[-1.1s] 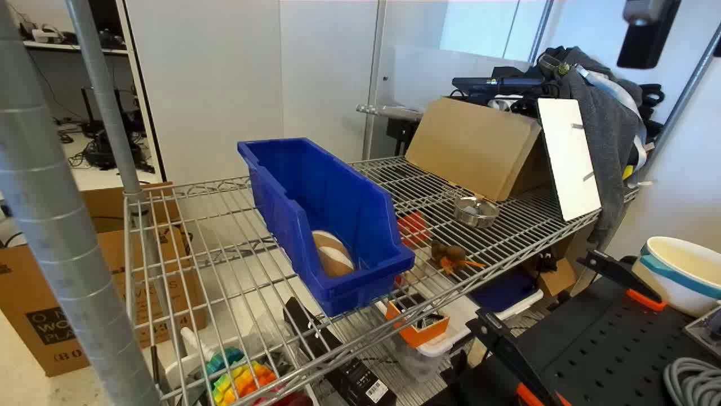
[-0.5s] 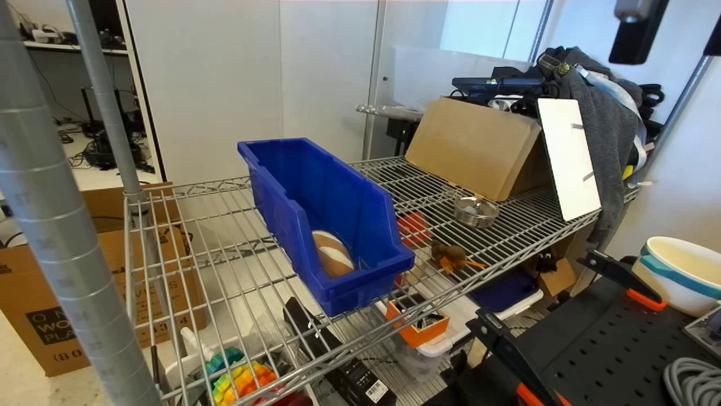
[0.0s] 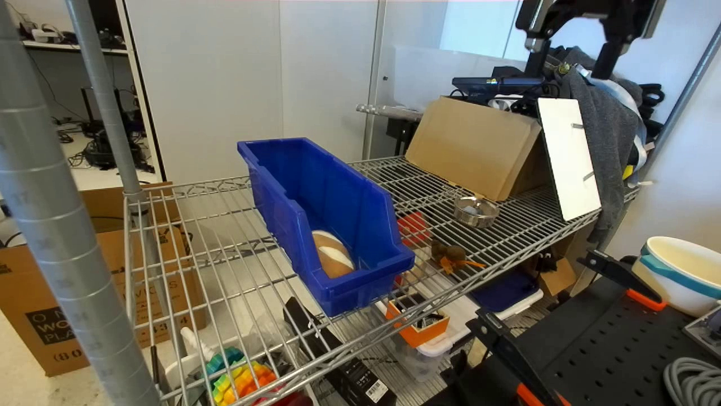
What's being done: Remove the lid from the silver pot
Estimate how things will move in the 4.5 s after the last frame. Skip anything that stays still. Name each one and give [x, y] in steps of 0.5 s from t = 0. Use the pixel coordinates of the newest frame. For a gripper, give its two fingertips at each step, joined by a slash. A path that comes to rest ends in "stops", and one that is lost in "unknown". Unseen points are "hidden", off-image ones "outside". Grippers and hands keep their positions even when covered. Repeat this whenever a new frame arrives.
small silver pot lid: [477, 208] [477, 208] [477, 208] [477, 208] [477, 207] [477, 205] [464, 191] [413, 189] [389, 205] [383, 209]
gripper: [598, 78]/[537, 77] [534, 129]/[485, 127] [518, 170]/[475, 170] [508, 191]/[468, 193] [496, 200]/[464, 202] [484, 202]/[474, 203] [468, 185]/[459, 185] [417, 179]/[408, 178] [393, 204]/[385, 204] [399, 199]/[372, 198]

